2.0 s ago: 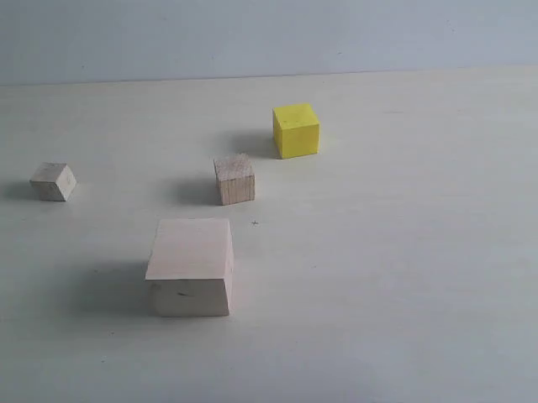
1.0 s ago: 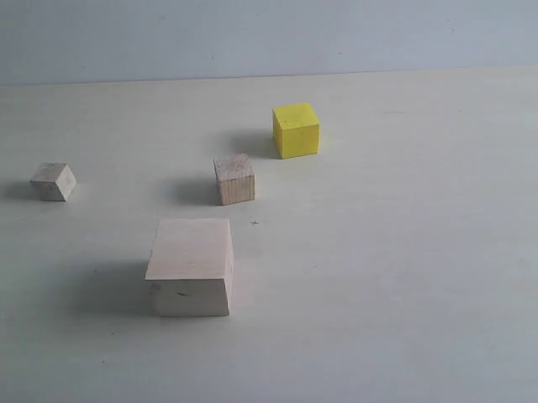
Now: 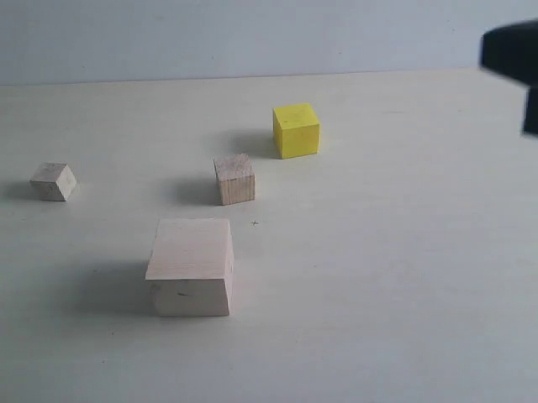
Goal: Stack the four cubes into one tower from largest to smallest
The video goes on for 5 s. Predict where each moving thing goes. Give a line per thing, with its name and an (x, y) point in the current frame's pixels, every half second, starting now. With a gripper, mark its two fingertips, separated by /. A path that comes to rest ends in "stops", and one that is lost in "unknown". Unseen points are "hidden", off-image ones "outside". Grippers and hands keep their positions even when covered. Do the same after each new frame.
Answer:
robot's left gripper: outside outside outside outside (47, 146)/(47, 145) (71, 133)/(72, 133) (74, 139)/(74, 139) (123, 236)/(123, 236) (135, 311)/(135, 311) (148, 329)/(148, 329) (135, 336)/(170, 346)
robot's right gripper: (474, 55)/(474, 55) (412, 119)/(412, 119) (412, 116)/(412, 116) (418, 55)/(419, 55) (409, 56)/(409, 55) (405, 70)/(406, 70) (402, 75)/(402, 75) (393, 153)/(393, 153) (435, 180)/(436, 180) (434, 176)/(434, 176) (433, 175)/(434, 175)

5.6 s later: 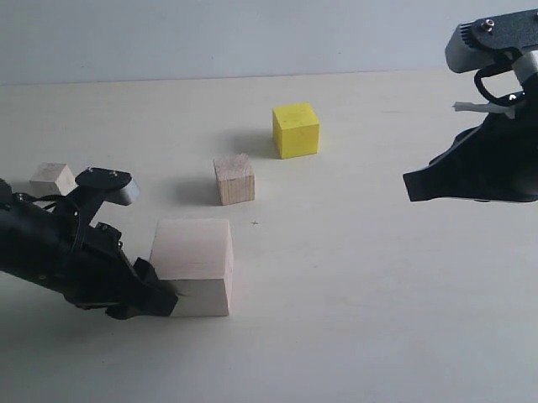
large pale wooden cube: (191, 267) (219, 242) (236, 228) (245, 220) (244, 217) stops
robot's left gripper: (146, 292)/(176, 308) (183, 240)/(214, 261) (184, 247)/(216, 264) (209, 225)/(242, 238) (207, 231)/(241, 243) (210, 228)/(244, 239) (214, 212)/(248, 226) (176, 157)/(209, 174) (176, 251)/(203, 264) (226, 268)/(226, 268) (226, 249)/(227, 249)
robot's right gripper: (433, 175)/(434, 175) (433, 175)/(434, 174) (435, 178)/(435, 178) (442, 178)/(442, 178) (443, 177)/(443, 176) (443, 177)/(443, 177) (446, 188)/(447, 188) (414, 131)/(415, 131) (413, 136)/(414, 135) (413, 136)/(414, 136) (416, 142)/(417, 142)

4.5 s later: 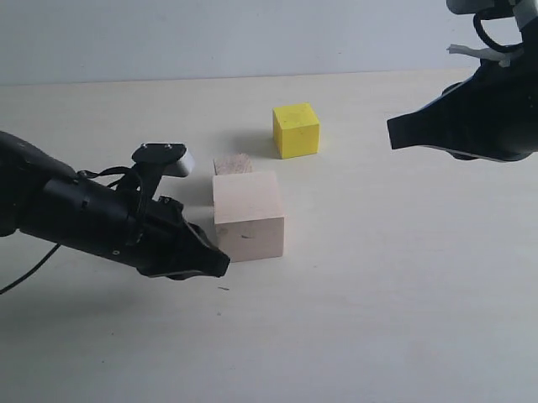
large pale wooden cube: (249, 217) (245, 215) (246, 215) (246, 215) (248, 211) (249, 207) stops
robot's left gripper: (226, 268)/(226, 268) (226, 249)/(227, 249) (238, 248)/(239, 248) (256, 250)/(256, 250) (263, 224)/(263, 224) (245, 191)/(246, 191) (204, 129)/(204, 129) (170, 119)/(170, 119) (164, 110)/(165, 110) (166, 114)/(166, 114) (166, 129)/(167, 129)
robot's right gripper: (413, 136)/(414, 136) (416, 142)/(417, 142) (416, 142)/(417, 142) (417, 142)/(417, 142) (417, 143)/(417, 143) (417, 144)/(418, 144) (357, 59)/(358, 59) (330, 24)/(334, 23) (269, 99)/(325, 87) (263, 101)/(317, 94) (267, 125)/(317, 118)

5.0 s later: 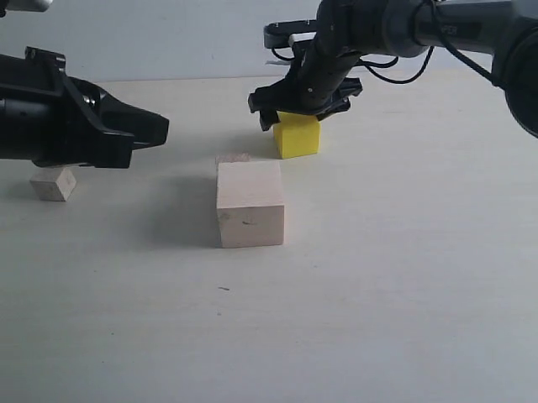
yellow cube: (296, 130) (298, 116) (300, 103) (271, 126) (255, 147) (255, 151) (255, 164) (255, 161) (256, 162) (252, 164) (248, 165)
robot's left gripper: (166, 129)/(167, 129) (166, 130)/(167, 131) (166, 134)/(166, 135) (162, 158)/(163, 159) (162, 158)/(162, 158) (162, 158)/(163, 158) (162, 165)/(162, 166) (162, 165)/(162, 165) (162, 165)/(162, 165) (162, 167)/(163, 167) (163, 170)/(164, 170)
robot's right gripper: (267, 125)/(317, 118) (292, 114)/(332, 106) (268, 95)/(317, 89) (220, 121)/(281, 120) (218, 134)/(275, 139) (220, 141)/(276, 144) (224, 151)/(278, 153) (224, 147)/(279, 150) (226, 149)/(280, 152) (224, 150)/(278, 154) (215, 153)/(277, 157)

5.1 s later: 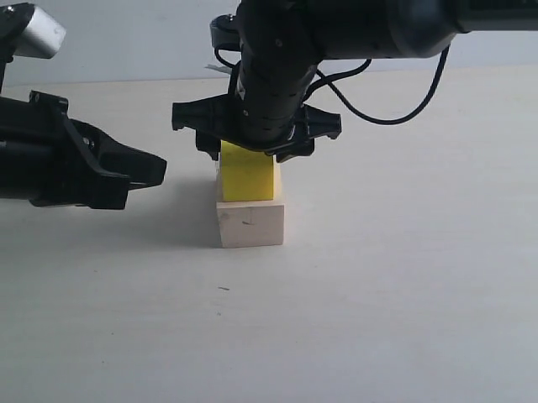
robot's left gripper: (164, 170)/(164, 170) (164, 170)/(164, 171) (163, 169)/(163, 170) (144, 153)/(144, 153) (208, 101)/(208, 101) (214, 128)/(214, 128) (221, 145)/(221, 145) (230, 152)/(231, 152) (230, 152)/(230, 152) (228, 161)/(228, 161) (218, 159)/(219, 159)
robot's right gripper: (215, 153)/(277, 157) (208, 133)/(276, 140) (228, 83)/(293, 81) (341, 27)/(341, 27) (397, 15)/(397, 15) outside outside outside outside stops

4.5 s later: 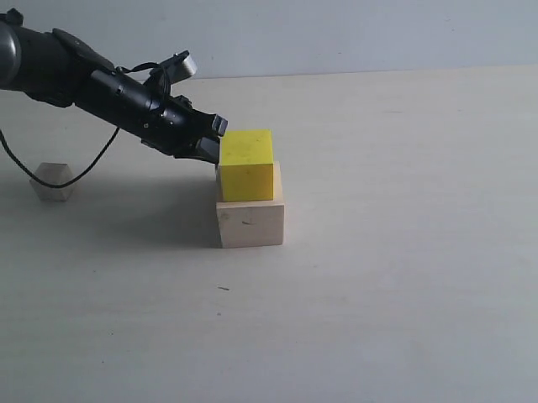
robot's left gripper: (228, 161)/(228, 161) (218, 159)/(219, 159) (194, 153)/(194, 153) (141, 135)/(141, 135) (160, 123)/(193, 129) (144, 123)/(183, 117) (145, 143)/(185, 129) (145, 140)/(187, 126) (141, 134)/(194, 113) (149, 123)/(196, 104) (146, 148)/(193, 130)

